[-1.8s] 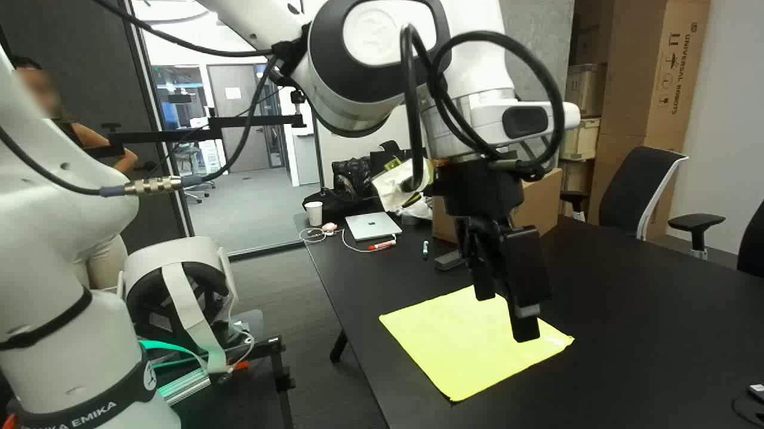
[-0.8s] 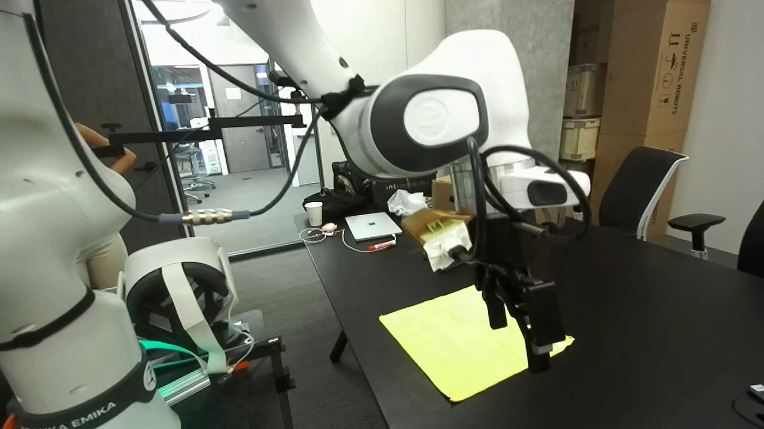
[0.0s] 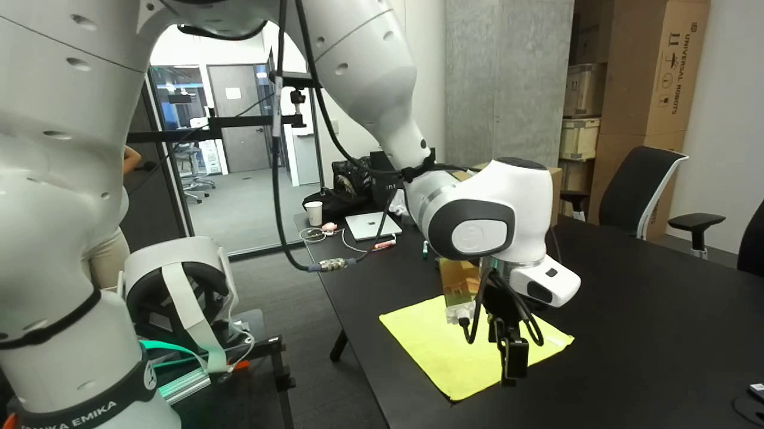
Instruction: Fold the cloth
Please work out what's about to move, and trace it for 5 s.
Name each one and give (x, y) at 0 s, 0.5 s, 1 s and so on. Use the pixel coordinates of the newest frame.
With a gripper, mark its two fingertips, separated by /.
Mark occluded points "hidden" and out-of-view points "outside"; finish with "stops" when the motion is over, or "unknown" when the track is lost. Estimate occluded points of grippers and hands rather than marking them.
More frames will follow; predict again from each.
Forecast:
gripper: (510, 385)/(495, 345) (490, 394)/(484, 355) (472, 398)/(469, 361) (458, 398)/(453, 361) (459, 410)/(453, 374) (462, 408)/(457, 380) (460, 400)/(457, 384) (458, 395)/(457, 390) (459, 394)/(458, 390) (477, 379)/(476, 376) (507, 348)/(505, 346)

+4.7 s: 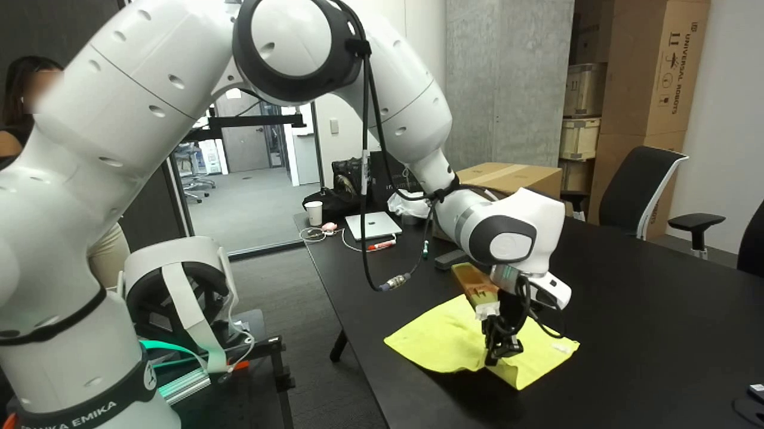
yellow cloth: (481, 340) (491, 336) (500, 332) (504, 334) stops
gripper: (491, 366)/(489, 363) (516, 331)/(514, 328) (531, 310)/(528, 308) (540, 309)/(538, 308) (544, 307)/(542, 305) (560, 307)/(550, 297) (574, 320)/(547, 305) (574, 333)/(536, 320) (568, 370)/(525, 354) (546, 394)/(501, 374) (495, 353)/(453, 343)

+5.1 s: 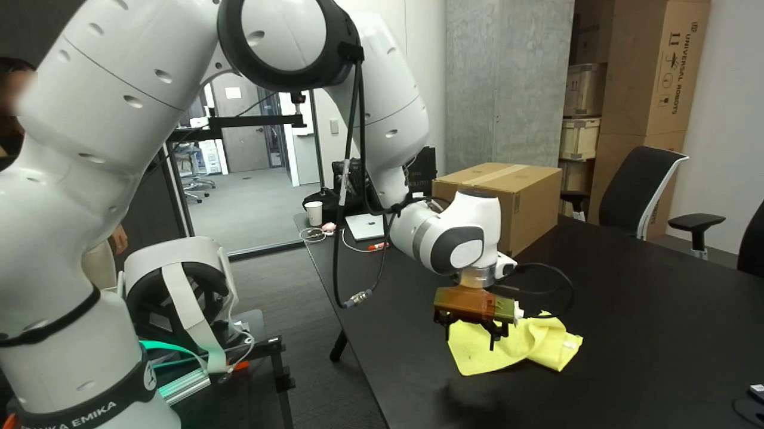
gripper: (491, 348)/(450, 340) (476, 342)/(439, 342) (474, 350)/(442, 360) (481, 358)/(455, 376) (486, 362)/(467, 376) (486, 371)/(482, 373) (494, 367)/(490, 369) (493, 326)/(489, 329) (485, 293)/(481, 295) (486, 292)/(481, 294) (507, 287)/(485, 295)

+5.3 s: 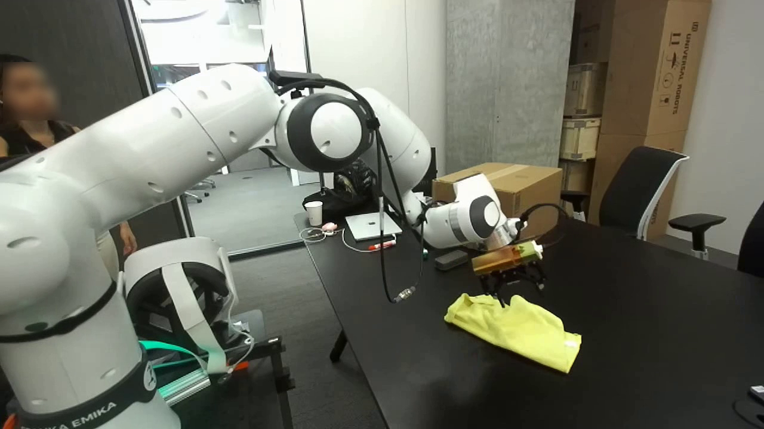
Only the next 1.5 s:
gripper: (540, 296)/(505, 305) (591, 322)/(542, 322) (574, 303)/(522, 297) (528, 261)/(481, 255)

